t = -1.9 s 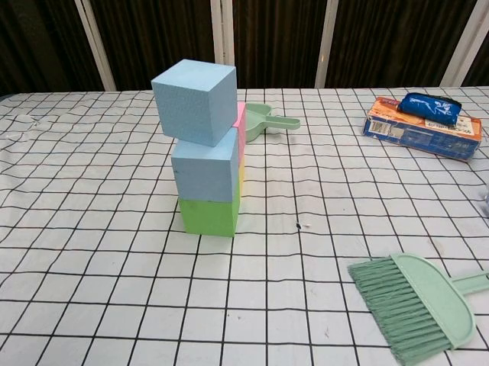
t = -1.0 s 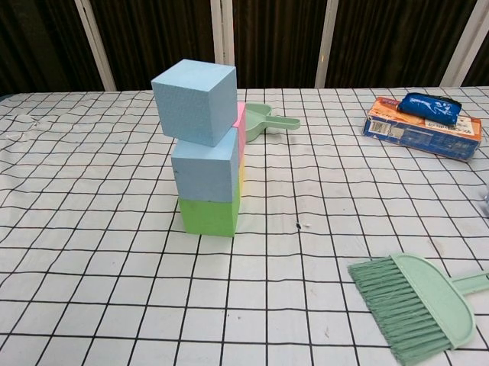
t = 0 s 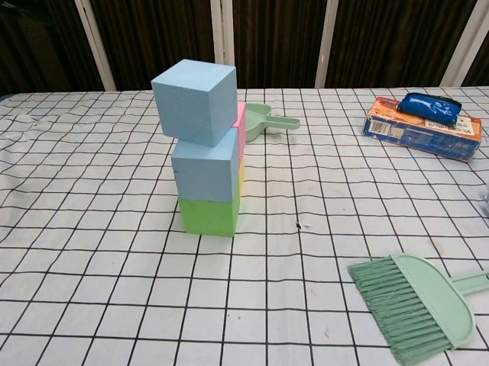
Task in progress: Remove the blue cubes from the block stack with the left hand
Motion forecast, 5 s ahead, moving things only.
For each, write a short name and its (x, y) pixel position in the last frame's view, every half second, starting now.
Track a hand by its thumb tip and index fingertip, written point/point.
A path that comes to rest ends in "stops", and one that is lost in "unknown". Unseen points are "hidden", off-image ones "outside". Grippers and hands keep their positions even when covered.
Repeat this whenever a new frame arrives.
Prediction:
light blue cube: (196, 102) (196, 102) (196, 102) (196, 102) (190, 98) (164, 82) (121, 133) (129, 180) (154, 132) (108, 12) (30, 52)
light blue cube: (206, 163) (206, 163) (206, 163) (206, 163) (206, 163) (206, 163) (206, 163) (206, 163) (218, 142) (231, 104) (228, 109)
green cube: (210, 202) (210, 202) (210, 202) (210, 202) (210, 202) (210, 202) (210, 202) (210, 202) (211, 195) (204, 186) (204, 186)
yellow cube: (219, 170) (219, 170) (219, 170) (219, 170) (219, 170) (219, 170) (219, 170) (219, 170) (223, 159) (231, 141) (230, 143)
pink cube: (218, 131) (218, 131) (218, 131) (218, 131) (218, 131) (218, 131) (218, 131) (218, 131) (229, 120) (243, 99) (229, 102)
left robot hand: outside (100, 118)/(166, 38) (148, 128)/(210, 48) (176, 124)/(229, 47) (182, 123)/(230, 56) (155, 105)/(202, 38) (104, 156)/(172, 84) (110, 204)/(183, 132) (141, 155)/(199, 101) (100, 31)/(146, 0) (21, 80)/(60, 7)

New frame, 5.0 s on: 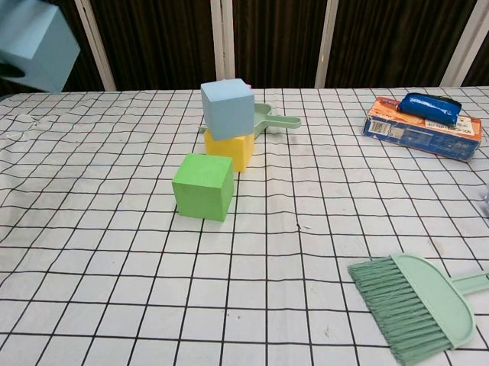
light blue cube: (32, 45) (8, 145) (4, 175) (4, 181) stops
light blue cube: (228, 109) (228, 109) (228, 109) (228, 109) (228, 109) (228, 109) (231, 108) (228, 111) (198, 53) (104, 73) (115, 131)
left robot hand: (23, 75)/(61, 0) (0, 162)/(37, 106) (28, 157)/(74, 80) (119, 118)/(159, 37) (171, 118)/(203, 48) (201, 134)/(230, 70) (228, 136)/(259, 70) (233, 129)/(258, 75) (204, 75)/(218, 8) (103, 97)/(144, 33) (125, 127)/(164, 63)

